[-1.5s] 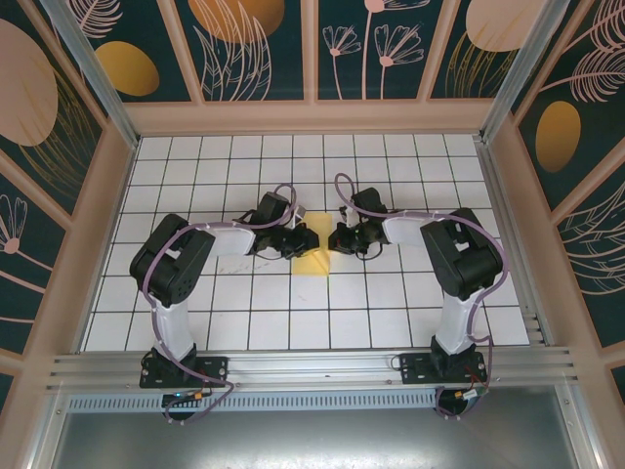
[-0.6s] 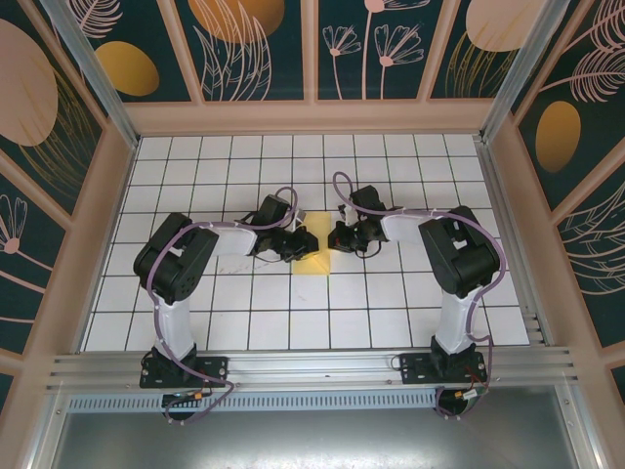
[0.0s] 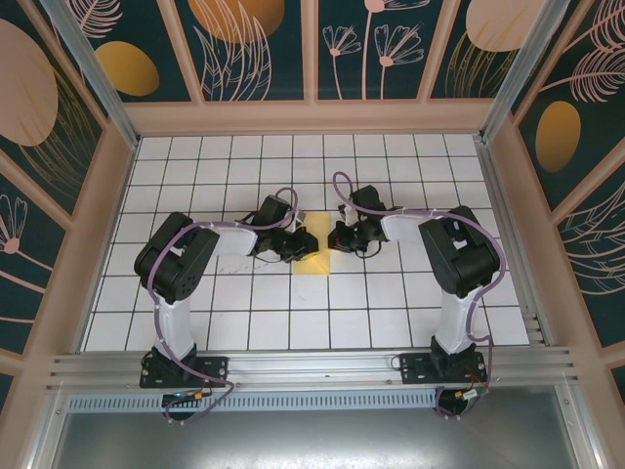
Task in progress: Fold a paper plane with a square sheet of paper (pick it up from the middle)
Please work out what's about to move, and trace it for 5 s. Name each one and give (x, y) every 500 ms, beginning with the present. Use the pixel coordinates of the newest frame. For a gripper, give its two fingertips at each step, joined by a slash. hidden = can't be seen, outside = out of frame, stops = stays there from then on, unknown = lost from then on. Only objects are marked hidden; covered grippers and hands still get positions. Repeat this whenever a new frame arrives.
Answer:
robot's right gripper: (329, 246)/(329, 246) (328, 246)/(328, 246) (328, 246)/(328, 246) (328, 244)/(328, 244) (328, 243)/(328, 243) (327, 242)/(331, 243) (329, 249)/(329, 249) (323, 262)/(323, 262) (326, 265)/(326, 265) (334, 274)/(334, 274) (322, 258)/(322, 258)

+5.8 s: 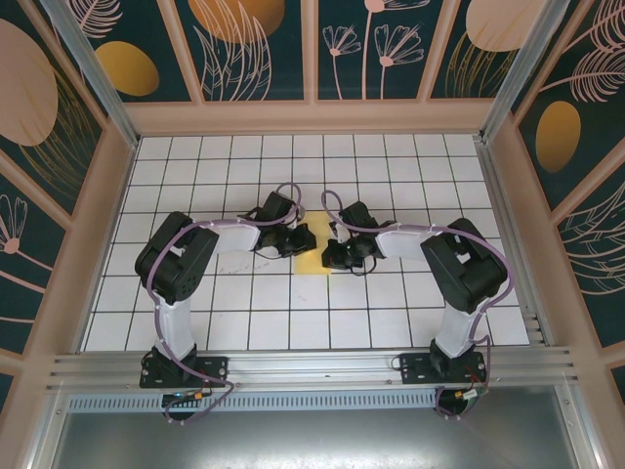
robot's left gripper: (313, 247)/(315, 247) (313, 243)/(315, 242) (307, 245)/(309, 245) (290, 232)/(292, 231) (309, 239)/(310, 238) (306, 245)/(307, 245) (305, 246)/(305, 246) (304, 246)/(305, 246) (303, 244)/(310, 242) (285, 224)/(304, 214) (279, 234)/(303, 222)
robot's right gripper: (325, 265)/(325, 265) (325, 265)/(325, 265) (325, 265)/(325, 265) (325, 265)/(325, 265) (325, 265)/(325, 265) (321, 259)/(321, 259) (315, 258)/(315, 258) (325, 269)/(325, 269) (334, 263)/(335, 264) (322, 232)/(332, 235) (321, 241)/(323, 241)

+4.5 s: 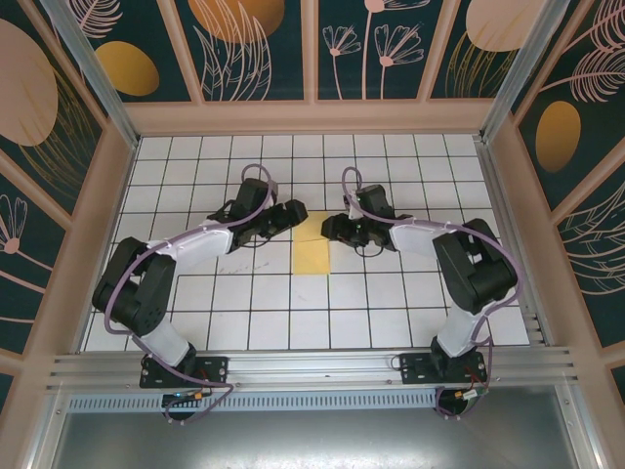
yellow paper sheet: (311, 242) (311, 242) (312, 242) (312, 241) (313, 238) (285, 195) (267, 202) (262, 211) (278, 221) (294, 232) (297, 234)
robot's left gripper: (286, 223)/(304, 214) (279, 234)/(303, 222) (295, 243)/(307, 235) (305, 243)/(317, 235) (308, 240)/(310, 239) (281, 199)/(282, 199) (255, 208)/(257, 208) (275, 228)/(278, 230) (296, 236)/(306, 239) (307, 238)/(326, 242) (300, 197)/(328, 196)
robot's right gripper: (322, 231)/(332, 235) (321, 241)/(324, 241) (330, 238)/(330, 238) (327, 235)/(328, 236) (335, 209)/(348, 216) (364, 197)/(385, 208) (370, 204)/(395, 217) (380, 209)/(405, 223) (377, 215)/(402, 229) (373, 216)/(398, 230) (370, 210)/(391, 222)

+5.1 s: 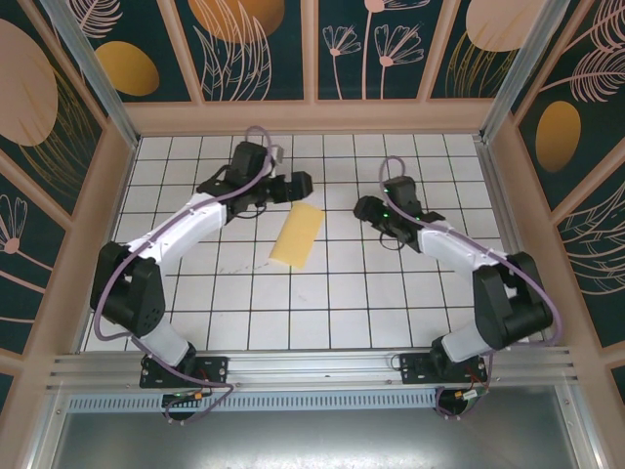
yellow paper sheet: (297, 234) (297, 235) (306, 242) stops
robot's left gripper: (281, 191)/(310, 186) (235, 221)/(260, 205) (236, 219)/(260, 202) (257, 220)/(273, 209) (301, 232)/(305, 230) (301, 241)/(303, 240) (299, 242)/(301, 242) (299, 242)/(301, 242) (298, 242)/(300, 242) (300, 225)/(303, 225) (299, 231)/(300, 231)
robot's right gripper: (360, 209)/(377, 218) (273, 226)/(278, 226) (275, 247)/(279, 247) (296, 249)/(307, 247) (329, 246)/(344, 254) (327, 253)/(340, 260) (321, 264)/(331, 269) (319, 264)/(325, 268) (325, 265)/(325, 265) (328, 266)/(328, 266) (317, 251)/(317, 251)

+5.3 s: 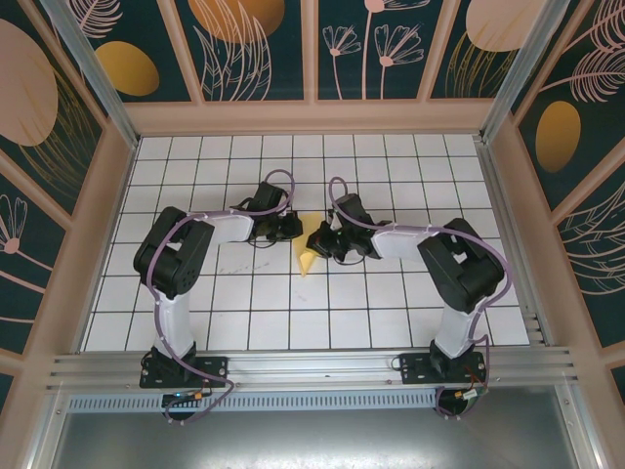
robot's left gripper: (299, 231)/(300, 231) (295, 229)/(297, 229) (297, 230)/(299, 229) (297, 230)/(299, 229) (297, 230)/(299, 229) (297, 230)/(299, 229) (297, 230)/(299, 230) (297, 230)/(299, 230) (298, 230)/(299, 230) (294, 230)/(298, 229) (288, 223)/(293, 222)

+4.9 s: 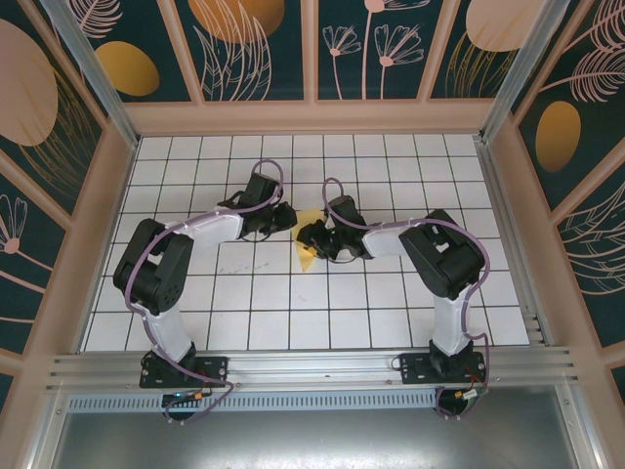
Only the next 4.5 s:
robot's left gripper: (289, 221)/(294, 220) (288, 231)/(291, 230) (295, 238)/(296, 238) (298, 244)/(299, 243) (299, 245)/(300, 244) (299, 244)/(299, 244) (298, 244)/(299, 243) (303, 234)/(306, 233) (313, 255)/(315, 255) (311, 263)/(313, 262)
robot's right gripper: (298, 241)/(306, 247) (301, 243)/(306, 247) (306, 247)/(306, 247) (306, 247)/(306, 247) (306, 247)/(306, 247) (316, 241)/(316, 241) stops

